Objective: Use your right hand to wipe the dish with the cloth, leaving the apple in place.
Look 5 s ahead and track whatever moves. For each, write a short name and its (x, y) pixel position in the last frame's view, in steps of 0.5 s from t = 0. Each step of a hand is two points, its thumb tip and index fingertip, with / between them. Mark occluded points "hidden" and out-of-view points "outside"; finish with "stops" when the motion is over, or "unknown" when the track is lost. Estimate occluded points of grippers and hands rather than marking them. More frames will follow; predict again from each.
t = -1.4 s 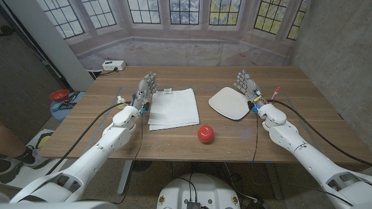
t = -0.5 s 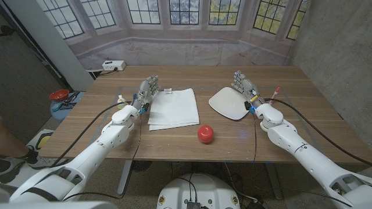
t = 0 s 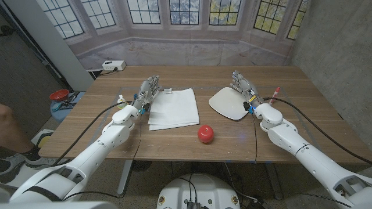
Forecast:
left robot hand: (149, 79)/(155, 76) (149, 78)/(154, 74) (148, 76)/(154, 73) (147, 75)/(153, 71) (146, 75)/(153, 71) (146, 75)/(153, 71) (143, 77)/(151, 72) (140, 79)/(148, 74) stops
right robot hand: (238, 75)/(235, 71) (234, 75)/(231, 70) (230, 75)/(227, 69) (225, 75)/(222, 69) (216, 76)/(216, 69) (206, 77)/(209, 70) (200, 81)/(204, 72) (195, 85)/(199, 75) (190, 87)/(194, 76) (185, 89)/(188, 76) (177, 92)/(181, 78)

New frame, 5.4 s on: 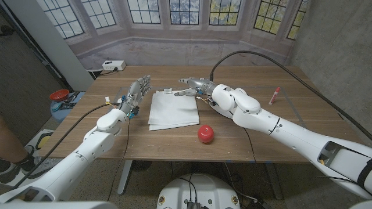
right robot hand: (175, 95)/(179, 81) (174, 99)/(178, 85) (175, 102)/(178, 89) (173, 106)/(176, 94) (171, 108)/(173, 96) (169, 110)/(171, 97) (169, 111)/(170, 99) (169, 112)/(170, 100) (170, 113)/(170, 101) stops

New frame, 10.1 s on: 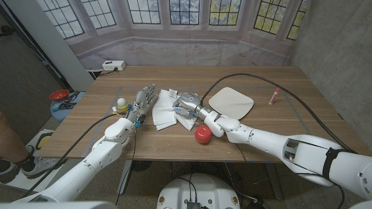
white cloth: (174, 109) (174, 110) (175, 110) (176, 110) (178, 109) (179, 107) (182, 106) (185, 104) (190, 103) (194, 102) (199, 101)
right robot hand: (175, 110)/(173, 106) (174, 109)/(173, 106) (175, 107)/(173, 103) (176, 104)/(174, 101) (177, 101)/(176, 97) (179, 98)/(177, 94) (182, 96)/(180, 92) (185, 94)/(183, 90) (190, 93)/(187, 89) (194, 93)/(191, 89) (198, 92)/(195, 88)

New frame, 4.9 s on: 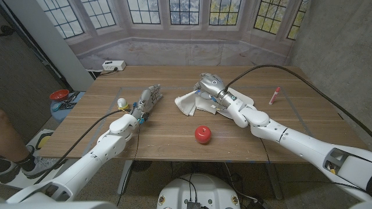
white cloth: (198, 102) (202, 100) (207, 100) (212, 99) (218, 99) (223, 99) (227, 100) (229, 100) (231, 100) stops
right robot hand: (197, 92)/(194, 88) (202, 91)/(199, 87) (207, 90)/(204, 86) (212, 89)/(209, 85) (218, 89)/(215, 85) (224, 89)/(221, 85) (228, 91)/(226, 87) (232, 93)/(230, 89) (235, 95)/(233, 91) (237, 97)/(235, 92) (234, 98)/(233, 93)

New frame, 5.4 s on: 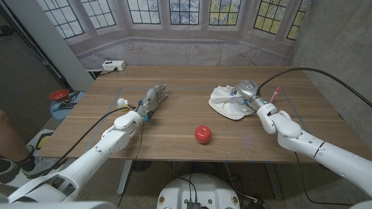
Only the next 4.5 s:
right robot hand: (231, 99)/(231, 93) (228, 100)/(228, 92) (227, 100)/(226, 91) (226, 100)/(226, 89) (224, 97)/(226, 86) (222, 92)/(226, 84) (220, 87)/(226, 82) (220, 87)/(226, 83) (220, 90)/(226, 86) (221, 93)/(226, 90)

